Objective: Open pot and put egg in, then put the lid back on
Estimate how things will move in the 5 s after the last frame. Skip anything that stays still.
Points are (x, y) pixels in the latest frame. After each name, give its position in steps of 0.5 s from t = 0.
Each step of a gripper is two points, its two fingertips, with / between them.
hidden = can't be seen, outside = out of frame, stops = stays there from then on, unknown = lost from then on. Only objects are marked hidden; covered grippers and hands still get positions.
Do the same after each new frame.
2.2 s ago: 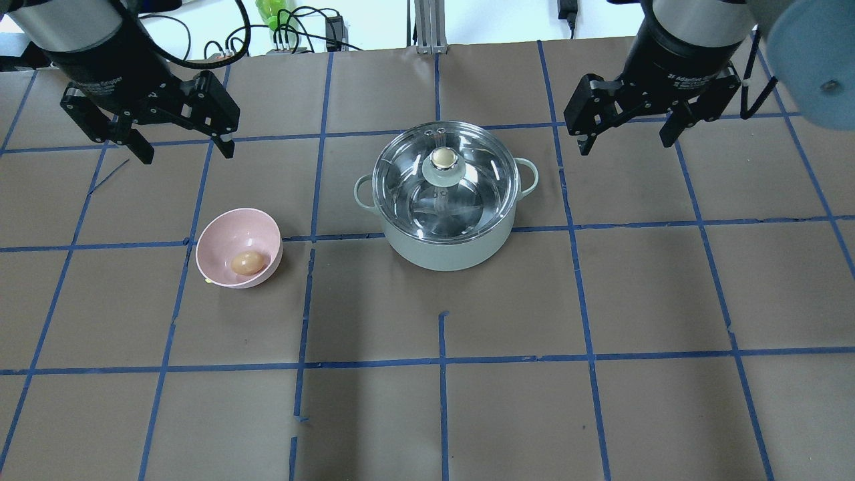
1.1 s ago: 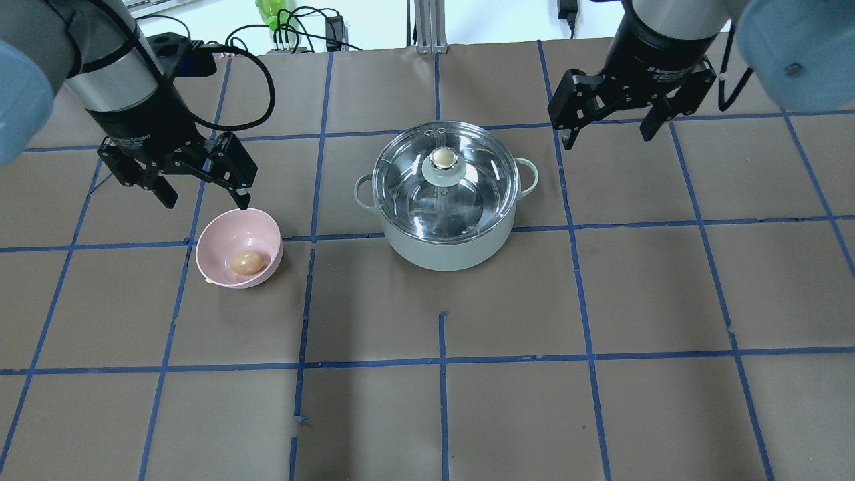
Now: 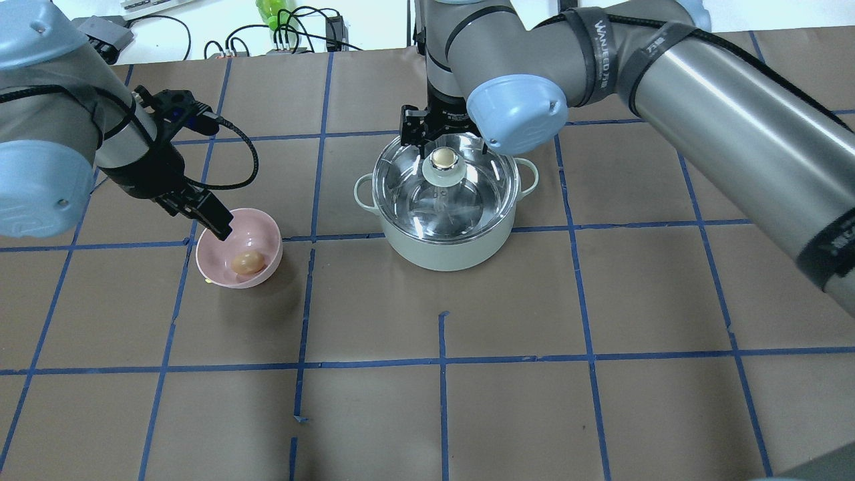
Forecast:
glass pot lid: (445, 180) (445, 180) (445, 180) (445, 180) (445, 180) (445, 180) (442, 180) (444, 178) (445, 173) (450, 167) (531, 146)
robot's left gripper: (183, 217)/(225, 241) (194, 223)/(226, 255) (213, 228)/(238, 265) (227, 229)/(249, 265) (225, 231)/(248, 267) (226, 233)/(248, 269) (231, 231)/(243, 271) (234, 228)/(241, 269) (235, 231)/(242, 271) (240, 236)/(246, 275) (241, 234)/(248, 274)
robot's right gripper: (426, 158)/(480, 153) (425, 161)/(480, 157) (420, 159)/(474, 156) (422, 166)/(472, 163) (431, 171)/(465, 168) (433, 170)/(461, 168) (439, 169)/(455, 168) (443, 165)/(450, 164) (446, 162)/(448, 162) (449, 144)/(451, 144) (525, 118)/(528, 118)

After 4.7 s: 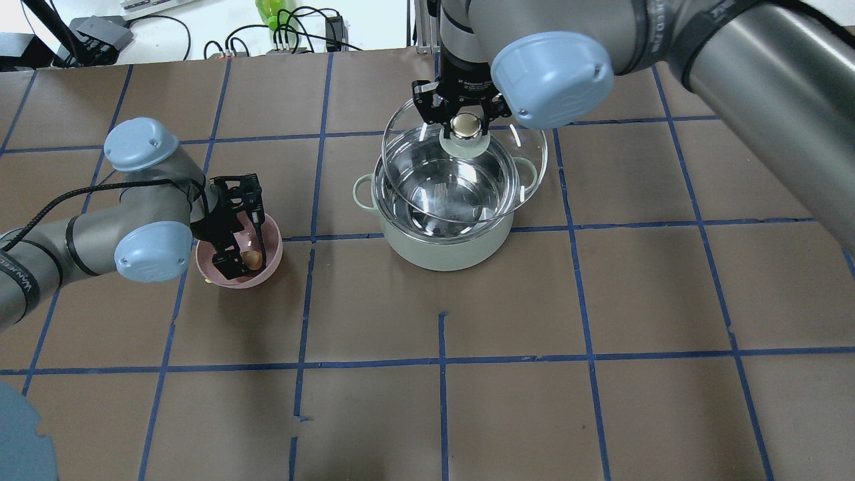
glass pot lid: (465, 160) (574, 141) (616, 151) (619, 156) stops
brown egg: (248, 261) (251, 258) (251, 254) (251, 251) (251, 249) (249, 244) (244, 227) (251, 206) (294, 176) (361, 145) (396, 143)
robot's left gripper: (240, 234)/(247, 274) (243, 235)/(250, 273) (245, 238)/(251, 272) (248, 245)/(252, 266) (248, 245)/(251, 264) (246, 240)/(250, 260) (235, 224)/(243, 244) (250, 197)/(264, 215) (290, 167)/(311, 181) (353, 132)/(377, 143) (394, 133)/(417, 145)
robot's right gripper: (466, 135)/(468, 135) (579, 114)/(581, 114) (619, 126)/(621, 126) (621, 132)/(623, 132) stops

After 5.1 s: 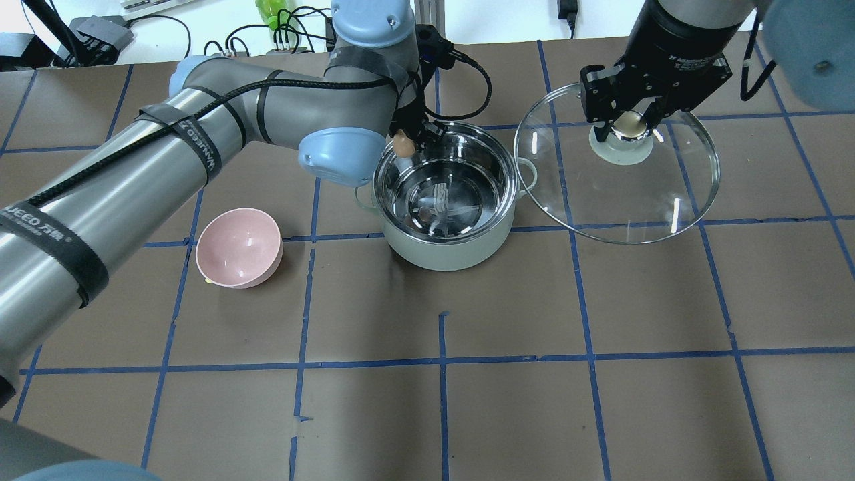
glass pot lid: (617, 162) (616, 162) (614, 165) (612, 166) (612, 166) (612, 166) (586, 161) (529, 166) (461, 171) (448, 172) (444, 174)
brown egg: (403, 144) (419, 170) (419, 182) (417, 187) (413, 189) stops
robot's left gripper: (401, 137)/(424, 148) (409, 159)/(431, 171) (407, 167)/(428, 179) (406, 175)/(427, 187) (402, 176)/(430, 192) (389, 154)/(430, 177) (315, 140)/(366, 158) (220, 160)/(280, 167) (164, 165)/(234, 160) (150, 173)/(223, 169) (152, 164)/(223, 161)
robot's right gripper: (619, 136)/(621, 136) (618, 137)/(621, 137) (616, 139)/(618, 138) (614, 139)/(616, 139) (614, 139)/(617, 139) (615, 139)/(617, 138) (593, 136)/(595, 135) (513, 149)/(515, 149) (463, 157)/(465, 157) (449, 151)/(451, 151) (445, 150)/(447, 150)

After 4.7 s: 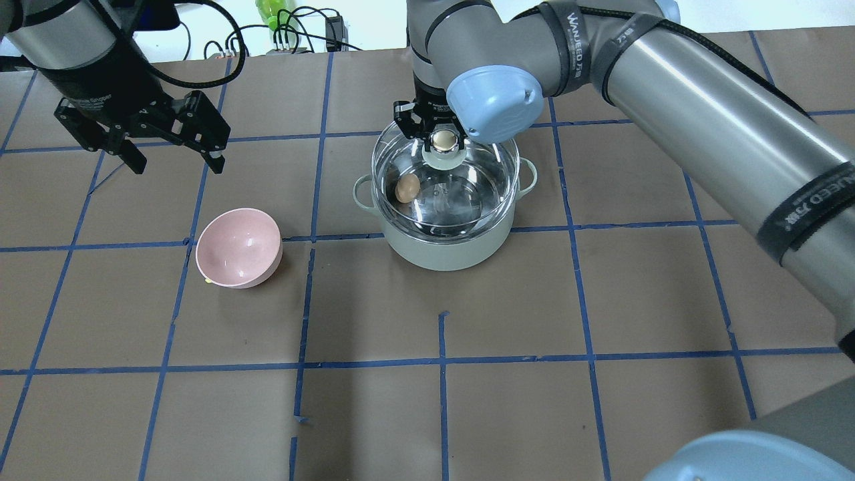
robot's right gripper: (446, 149)/(448, 149) (444, 154)/(446, 154) (446, 159)/(447, 159) (446, 161)/(448, 161) (446, 163)/(448, 163) (446, 163)/(448, 163) (447, 163)/(449, 163) (447, 166)/(448, 166) (438, 170)/(457, 169) (426, 153)/(484, 150) (486, 140)/(554, 138)

